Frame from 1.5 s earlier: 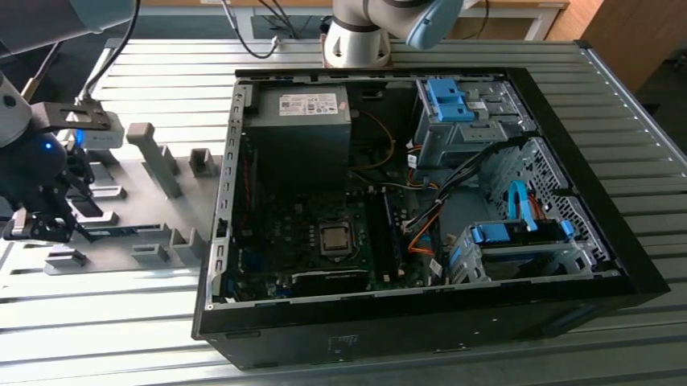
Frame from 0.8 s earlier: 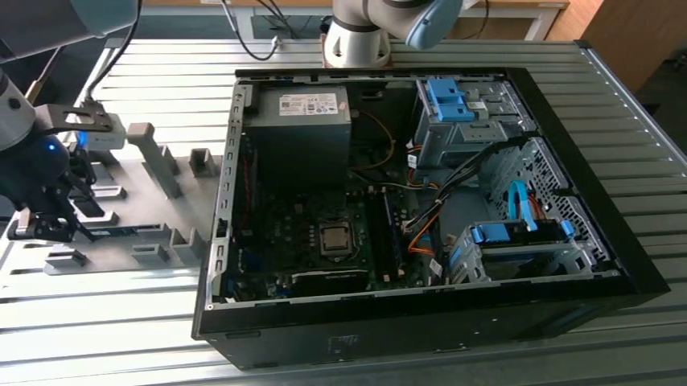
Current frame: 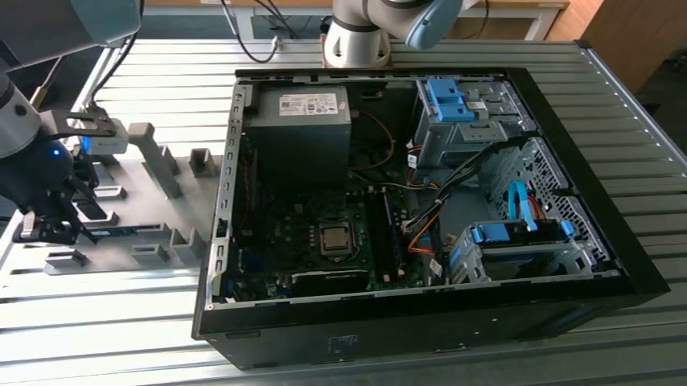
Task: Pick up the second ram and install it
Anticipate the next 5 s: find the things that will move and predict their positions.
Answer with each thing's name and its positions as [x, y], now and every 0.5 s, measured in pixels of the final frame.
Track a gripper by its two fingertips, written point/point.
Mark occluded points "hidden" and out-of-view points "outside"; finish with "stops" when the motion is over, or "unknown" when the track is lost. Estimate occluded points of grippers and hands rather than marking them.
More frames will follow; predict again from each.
gripper: [98, 227]/[90, 251] [101, 229]/[93, 253] [102, 235]/[96, 250] [102, 236]/[97, 250] [102, 235]/[98, 248] [103, 233]/[98, 246] [104, 233]/[99, 247] [104, 237]/[101, 245] stops

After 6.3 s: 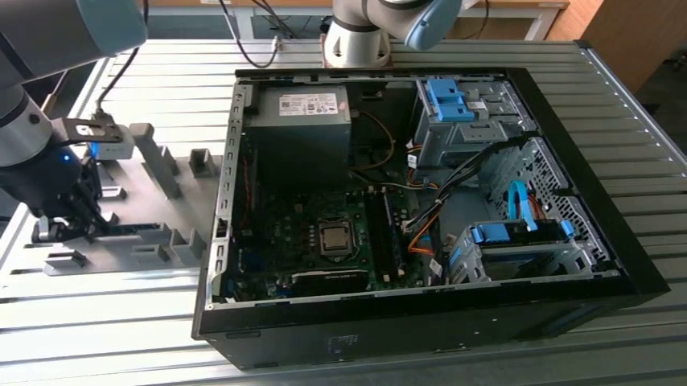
green RAM stick: [113, 231] [110, 228] [106, 225] [103, 222] [101, 219] [101, 219] [100, 218] [96, 214] [93, 211] stops
gripper: [103, 239]/[102, 242] [99, 236]/[99, 239] [97, 234]/[96, 237] [93, 231]/[93, 234] [90, 228]/[89, 231] [90, 228]/[89, 231] [90, 228]/[89, 230] [86, 225]/[85, 227] [82, 221]/[81, 224] stops

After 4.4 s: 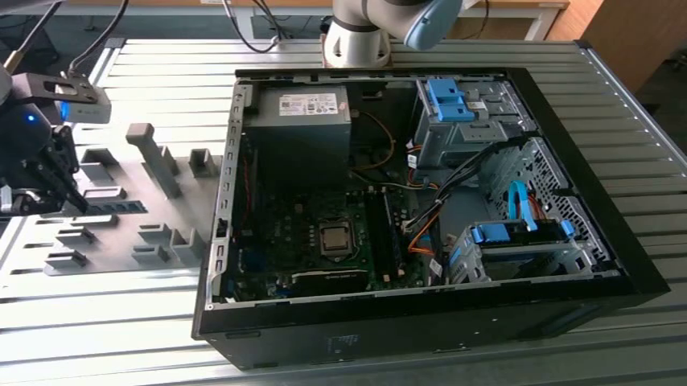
green RAM stick: [91, 208] [90, 208] [90, 207] [89, 206] [87, 205] [85, 203] [83, 201] [81, 199] [79, 197] [77, 196] [74, 193]
gripper: [80, 219]/[79, 222] [78, 218]/[77, 220] [78, 217]/[77, 220] [78, 217]/[77, 220] [76, 216]/[75, 218] [74, 214]/[73, 217] [73, 212]/[72, 215] [71, 211]/[70, 214] [69, 209]/[68, 212] [67, 207]/[66, 210] [64, 205]/[63, 208]

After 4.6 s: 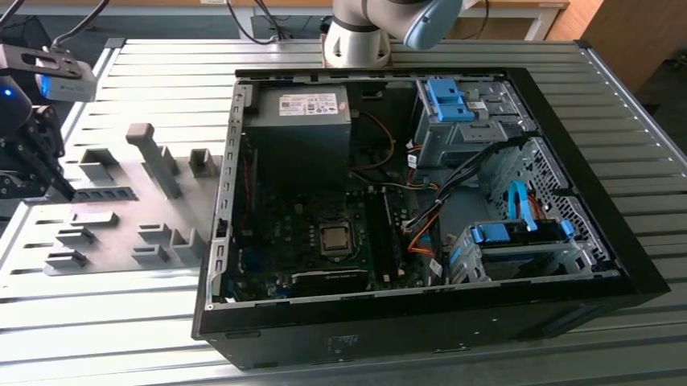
green RAM stick: [76, 195] [73, 192] [70, 189] [67, 186] [63, 183] [59, 179] [56, 176] [52, 172] [47, 167] [42, 162] [38, 157]
gripper: [66, 207]/[65, 210] [63, 204]/[62, 207] [59, 200]/[58, 203] [56, 197]/[55, 200] [54, 195]/[52, 198] [50, 192]/[49, 195] [46, 189]/[45, 192] [42, 185]/[41, 188] [38, 181]/[36, 184] [32, 176]/[30, 179] [26, 170]/[24, 173]

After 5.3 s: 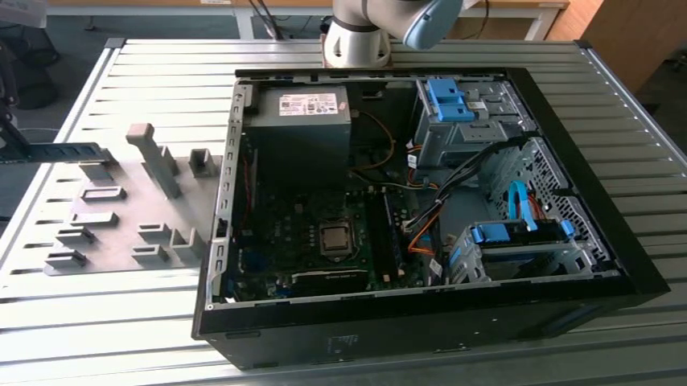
green RAM stick: [33, 152] [24, 145] [17, 138] [11, 133] [7, 128] [4, 125] [4, 125] [9, 125] [13, 125] stops
gripper: [22, 167]/[20, 170] [15, 161]/[13, 164] [8, 155]/[6, 158] [2, 149]/outside outside outside outside outside [6, 141]/[4, 144] stops

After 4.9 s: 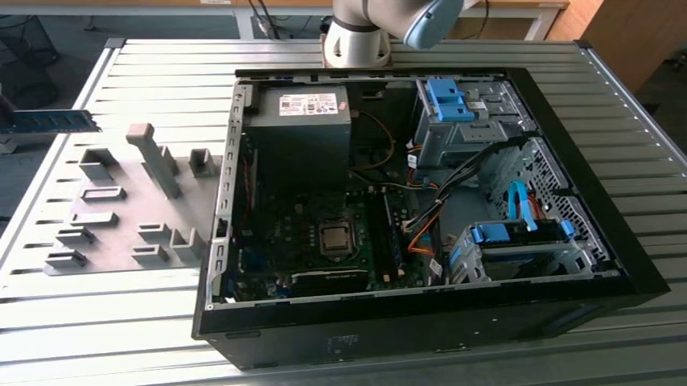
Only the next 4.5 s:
green RAM stick: [16, 121] [12, 117] [17, 116] [34, 116] [54, 116] [72, 115] [91, 115] [109, 115] [125, 114] [141, 114]
gripper: [6, 138]/[4, 141] [0, 133]/outside [4, 132]/[2, 136] [21, 132]/[19, 135] [41, 131]/[39, 134] [58, 130]/[56, 134] [76, 130]/[74, 133] [94, 129]/[93, 132] [111, 129]/[109, 132] [124, 128]/[123, 131]

